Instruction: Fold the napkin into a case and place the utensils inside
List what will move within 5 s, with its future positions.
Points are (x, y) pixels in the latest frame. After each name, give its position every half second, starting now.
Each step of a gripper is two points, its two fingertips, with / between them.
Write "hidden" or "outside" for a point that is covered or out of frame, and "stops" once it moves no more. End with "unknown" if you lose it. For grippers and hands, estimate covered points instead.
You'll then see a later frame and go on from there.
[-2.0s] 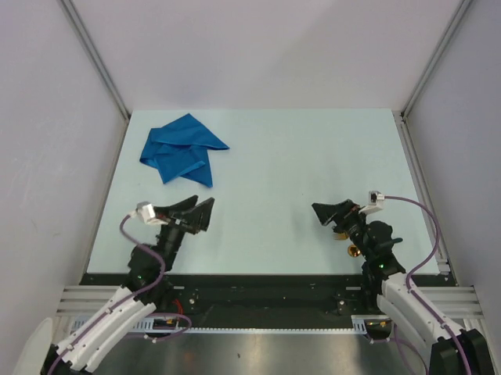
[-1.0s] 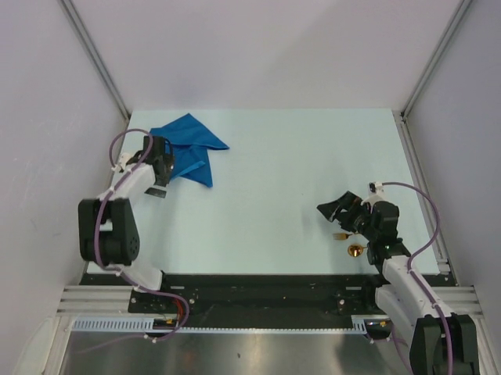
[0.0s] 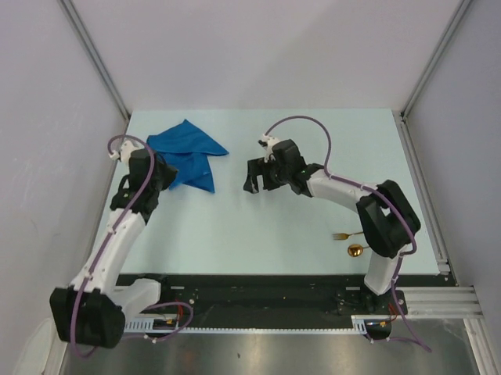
blue cloth napkin: (186, 155) (186, 157) (186, 157) (196, 163) (229, 181) (246, 189) (255, 185) (258, 189) (255, 188) (258, 167) (250, 190)
robot's left gripper: (173, 168)/(173, 168) (168, 171)/(184, 152) (172, 175)/(187, 160) (194, 178)/(215, 172) (244, 191)/(265, 199) (256, 208)/(272, 214) (267, 173)/(267, 173) (189, 151)/(189, 151) (193, 133)/(193, 133) (201, 130)/(201, 130) (165, 139)/(165, 139)
robot's right gripper: (245, 188)/(263, 183) (228, 198)/(247, 192) (211, 186)/(225, 186) (224, 194)/(224, 194) (288, 205)/(288, 205) (291, 210)/(291, 210) (301, 177)/(301, 177) (338, 163)/(338, 163) (330, 159)/(330, 159) (326, 155)/(326, 155) (335, 188)/(335, 188)

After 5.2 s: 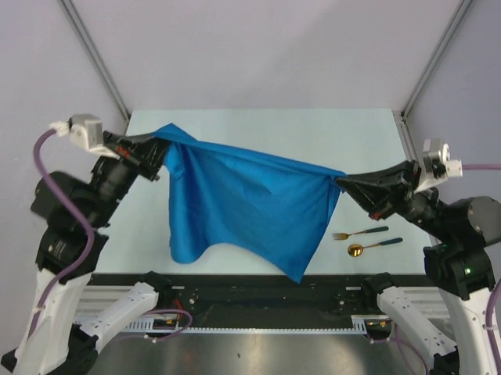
robot's left gripper: (173, 127)/(173, 127) (215, 130)/(215, 130) (189, 126)/(212, 122) (212, 157)/(218, 154) (205, 148)/(210, 144) (201, 126)/(207, 116) (177, 153)/(191, 140) (164, 224)/(180, 208) (159, 225)/(176, 207) (153, 227)/(171, 209) (156, 243)/(171, 228)
robot's right gripper: (335, 174)/(335, 174) (312, 150)/(312, 150) (313, 135)/(328, 139) (284, 187)/(298, 190) (275, 197)/(288, 200) (276, 195)/(288, 197) (282, 211)/(307, 216) (296, 244)/(313, 251) (298, 249)/(311, 256) (301, 253)/(302, 254) (297, 248)/(297, 248)

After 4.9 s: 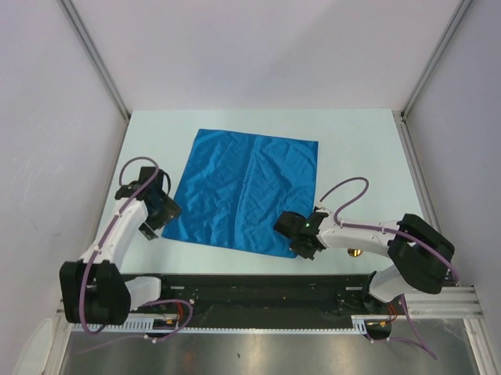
blue cloth napkin: (245, 194) (245, 192) (245, 192) (245, 191) (246, 187) (246, 184) (219, 186) (211, 206) (243, 198) (243, 189) (242, 181)
robot's left gripper: (157, 235)/(174, 219) (156, 245)/(167, 233) (159, 246)/(169, 235) (157, 239)/(168, 227) (160, 239)/(169, 229) (167, 227)/(167, 227) (137, 153)/(137, 153) (118, 122)/(118, 122) (177, 123)/(177, 123) (189, 126)/(189, 126) (187, 110)/(187, 110)
robot's right gripper: (300, 252)/(300, 252) (300, 245)/(300, 245) (300, 246)/(300, 246) (299, 246)/(299, 246) (299, 246)/(299, 246) (301, 240)/(301, 240) (296, 198)/(296, 198) (317, 171)/(317, 171) (311, 138)/(311, 138) (299, 137)/(299, 137) (303, 130)/(303, 130)

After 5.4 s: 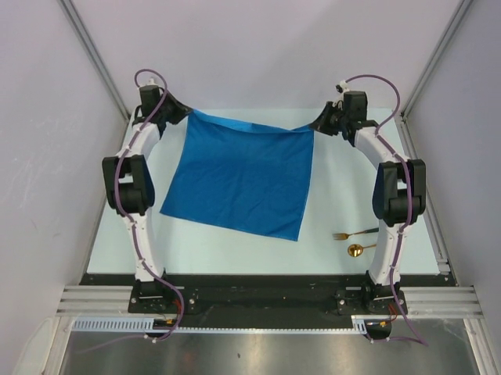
blue cloth napkin: (242, 176) (238, 187) (235, 196) stops
robot's left gripper: (191, 110)/(191, 110) (182, 132)/(182, 132) (170, 181)/(170, 181) (164, 192)/(164, 192) (165, 193)/(165, 193) (169, 187)/(169, 187) (167, 199)/(167, 199) (164, 200)/(164, 200) (164, 202)/(164, 202) (152, 194)/(165, 184) (168, 200)/(173, 196)
robot's right gripper: (310, 127)/(310, 127) (295, 155)/(295, 155) (296, 204)/(296, 204) (291, 221)/(291, 221) (291, 226)/(291, 226) (294, 210)/(294, 210) (293, 223)/(293, 223) (291, 227)/(291, 227) (291, 228)/(292, 228) (286, 217)/(299, 221) (286, 225)/(290, 227)

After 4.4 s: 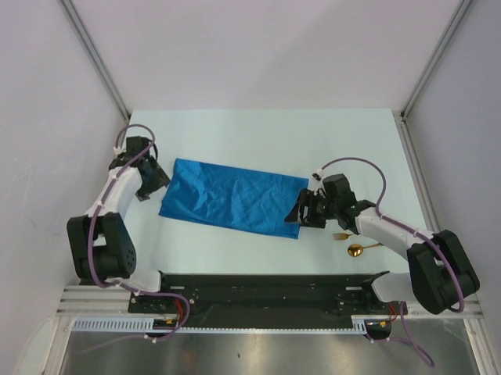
blue cloth napkin: (235, 198) (235, 198) (235, 198) (235, 198) (235, 198) (235, 198) (235, 198) (235, 198) (235, 198) (237, 198) (252, 201)
robot's left gripper: (150, 197)/(164, 187) (168, 199)/(173, 196) (164, 208)/(170, 204) (158, 207)/(169, 200) (192, 167)/(193, 165) (185, 168)/(188, 164) (168, 165)/(181, 155) (197, 187)/(215, 182) (198, 197)/(217, 194) (194, 194)/(214, 192) (191, 194)/(211, 191)
robot's right gripper: (286, 220)/(299, 223) (285, 223)/(290, 225) (286, 229)/(289, 230) (286, 229)/(291, 230) (288, 177)/(293, 179) (292, 179)/(295, 181) (300, 162)/(315, 168) (297, 206)/(310, 210) (298, 209)/(305, 212) (301, 210)/(301, 210) (328, 207)/(328, 207)

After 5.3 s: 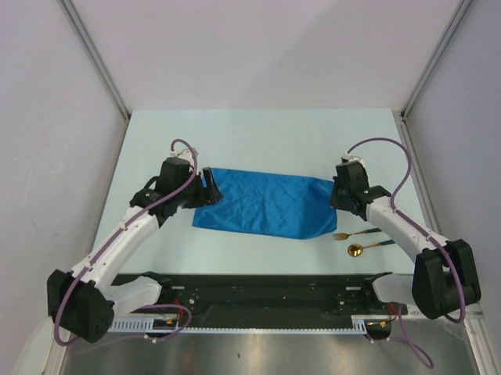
blue cloth napkin: (267, 202) (250, 202) (237, 201) (234, 201) stops
robot's left gripper: (203, 199)/(221, 195) (202, 198)/(220, 193) (189, 201)/(206, 194) (188, 209)/(203, 202) (184, 208)/(199, 199) (183, 207)/(198, 199) (183, 208)/(198, 200) (187, 209)/(201, 201) (209, 211)/(214, 209) (201, 204)/(207, 201) (195, 208)/(206, 202)
robot's right gripper: (334, 203)/(334, 203) (280, 189)/(280, 189) (228, 187)/(228, 187) (218, 190)/(218, 190) (211, 192)/(211, 192) (207, 192)/(207, 192) (205, 195)/(205, 195) (220, 177)/(231, 177) (236, 187)/(237, 187) (220, 181)/(221, 181) (238, 196)/(252, 197)

